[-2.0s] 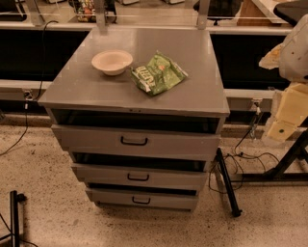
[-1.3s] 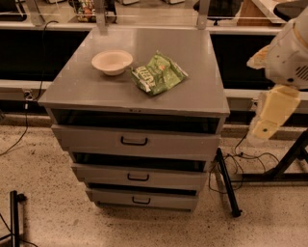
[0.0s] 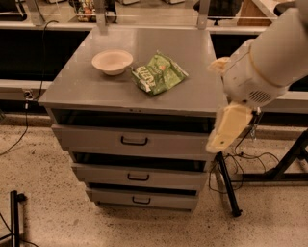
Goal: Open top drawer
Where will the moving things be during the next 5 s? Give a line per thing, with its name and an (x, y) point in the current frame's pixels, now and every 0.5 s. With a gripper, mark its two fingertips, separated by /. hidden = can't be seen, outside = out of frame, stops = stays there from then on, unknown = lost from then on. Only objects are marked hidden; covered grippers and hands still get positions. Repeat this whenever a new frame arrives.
robot gripper with yellow fingers: (208, 68)/(212, 150) (188, 83)/(188, 162) (172, 92)/(171, 169) (161, 104)/(161, 174) (155, 114)/(157, 178) (156, 120)/(160, 180) (161, 124)/(165, 180) (163, 126)/(166, 178) (165, 127)/(167, 175) (167, 129)/(168, 171) (167, 129)/(171, 170)

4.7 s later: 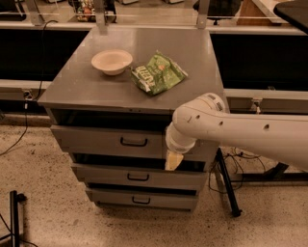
robot gripper with yellow fingers: (167, 129)/(169, 169) (167, 128)/(173, 170) (165, 123)/(175, 175) (162, 120)/(175, 180) (163, 124)/(176, 181) (167, 128)/(178, 182) (169, 129)/(180, 179) (173, 130)/(182, 177) (175, 127)/(184, 178) (176, 125)/(184, 177) (175, 128)/(180, 171)

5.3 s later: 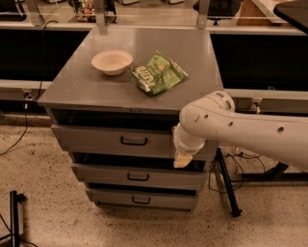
gray drawer with black handle: (136, 136) (135, 140) (135, 144) (135, 144) (135, 143) (135, 142) (135, 142) (134, 145) (133, 151) (133, 152) (132, 153)
robot gripper with yellow fingers: (173, 129)/(178, 167) (173, 138)/(176, 158) (172, 146)/(176, 158) (172, 142)/(177, 163) (173, 131)/(180, 173) (173, 128)/(180, 181) (173, 137)/(176, 183) (170, 146)/(172, 184) (166, 158)/(171, 186) (167, 149)/(172, 174) (169, 140)/(173, 161)

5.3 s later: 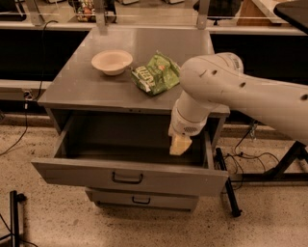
gray drawer with black handle: (132, 154) (132, 154) (132, 154) (132, 154) (132, 155) (132, 157) (130, 159) (130, 162) (129, 165) stops
robot gripper with yellow fingers: (170, 134)/(174, 153) (170, 140)/(173, 148) (167, 147)/(170, 151) (161, 158)/(164, 161) (153, 166)/(157, 169) (148, 167)/(152, 171) (142, 171)/(146, 176) (141, 174)/(144, 179) (141, 177)/(144, 182) (149, 170)/(152, 175) (151, 163)/(155, 178)

